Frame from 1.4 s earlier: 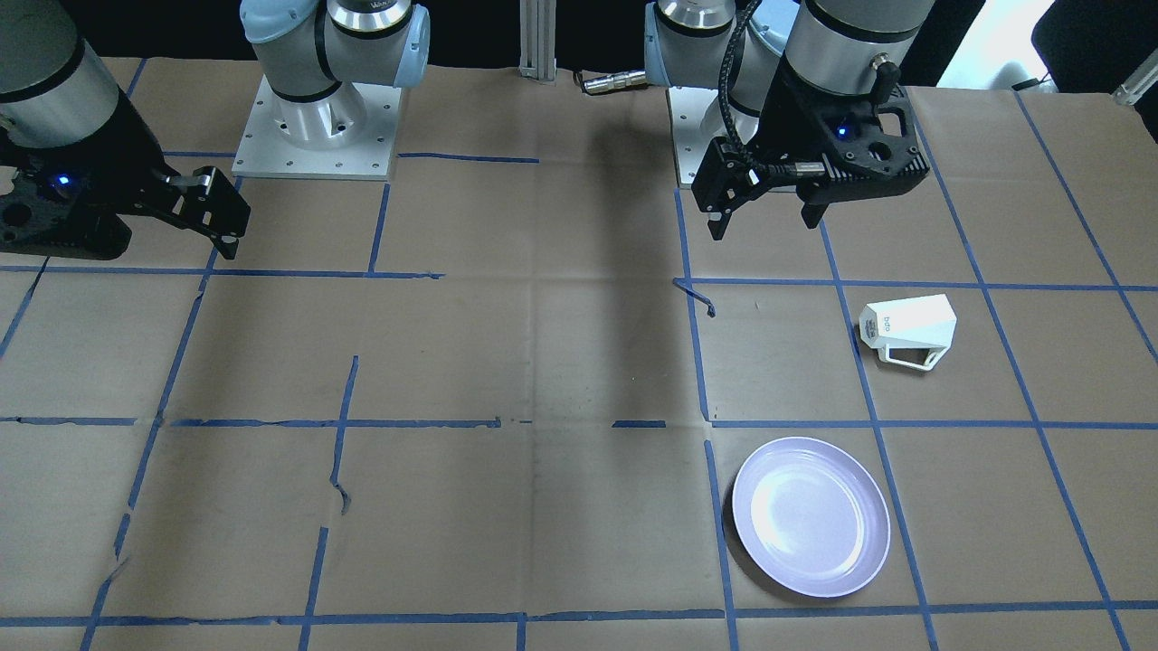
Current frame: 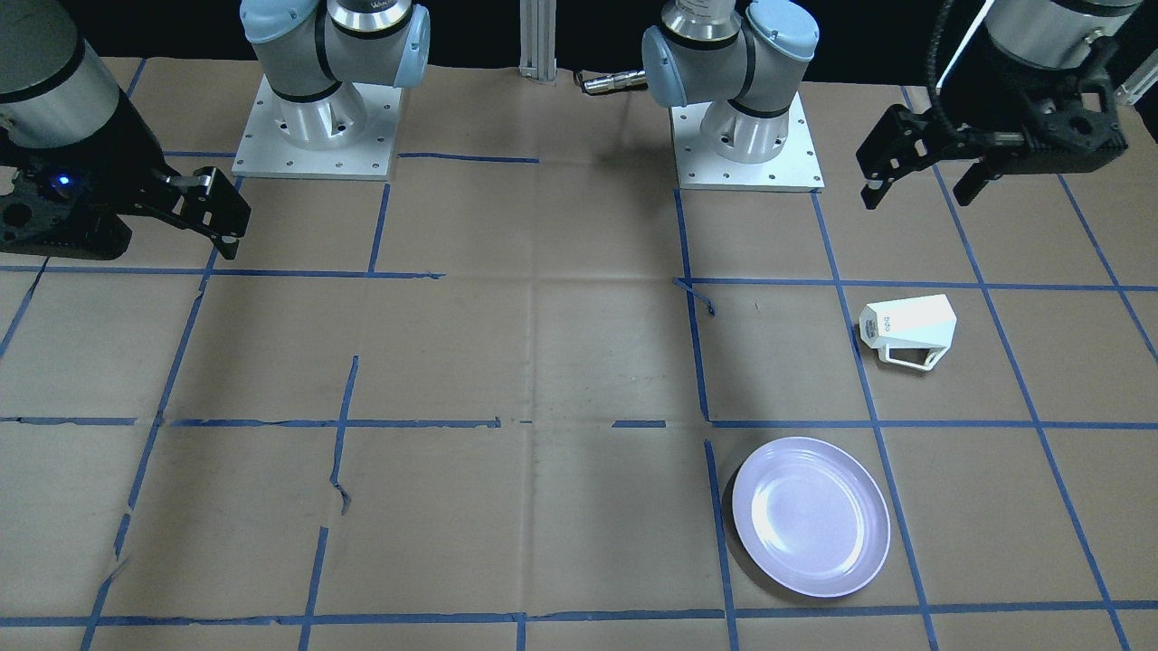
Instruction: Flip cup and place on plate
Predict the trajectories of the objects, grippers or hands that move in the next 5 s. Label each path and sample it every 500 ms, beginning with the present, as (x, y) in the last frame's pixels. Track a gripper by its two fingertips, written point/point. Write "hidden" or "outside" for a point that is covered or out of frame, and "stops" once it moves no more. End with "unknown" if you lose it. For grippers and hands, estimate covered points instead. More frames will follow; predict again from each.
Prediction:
robot's left gripper: (956, 201)/(872, 203) (1071, 196)/(999, 184) (1071, 228)/(1032, 198) (1021, 268)/(1011, 229) (981, 298)/(983, 257) (956, 313)/(965, 272) (944, 315)/(960, 276) (937, 322)/(958, 284) (933, 327)/(955, 291) (932, 315)/(937, 306) (947, 305)/(948, 303)

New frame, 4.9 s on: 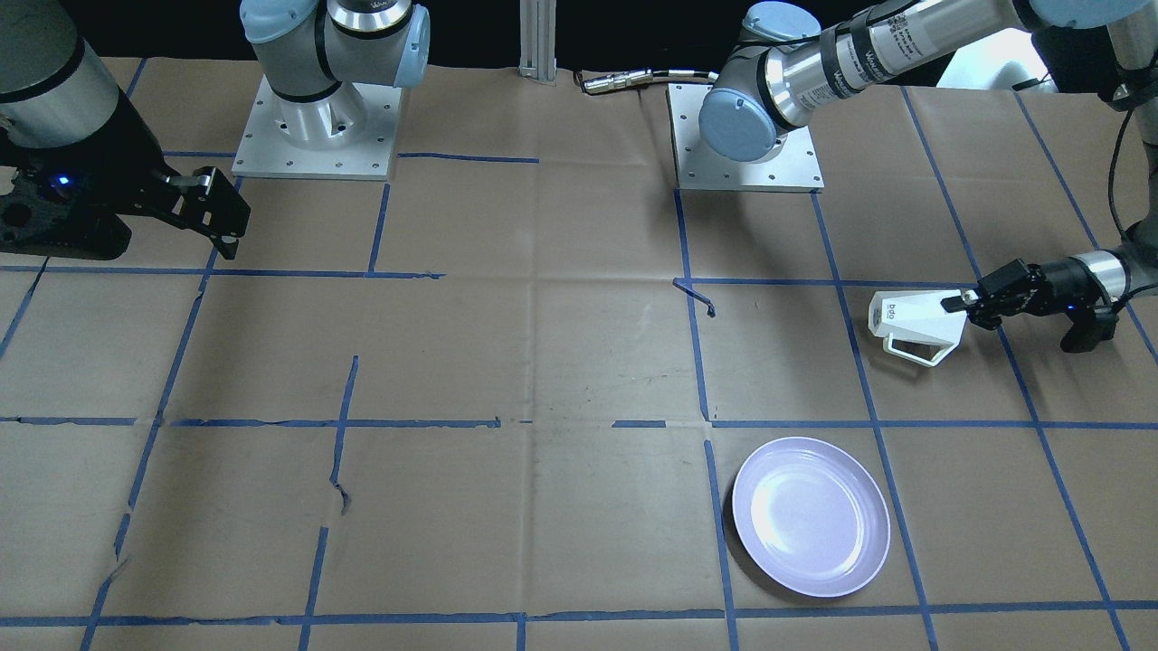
white faceted cup with handle: (917, 322) (932, 324) (947, 326) (931, 369) (890, 447) (850, 520) (839, 515) (828, 509) (820, 505) stops
robot's left gripper: (943, 307)/(944, 306) (993, 271)/(993, 269) (980, 280)/(979, 279) (922, 360)/(919, 359) (863, 460)/(860, 460) (816, 500)/(812, 499) (806, 507)/(796, 505) (873, 489)/(809, 475) (910, 384)/(818, 373) (885, 295)/(791, 287) (824, 266)/(729, 261)

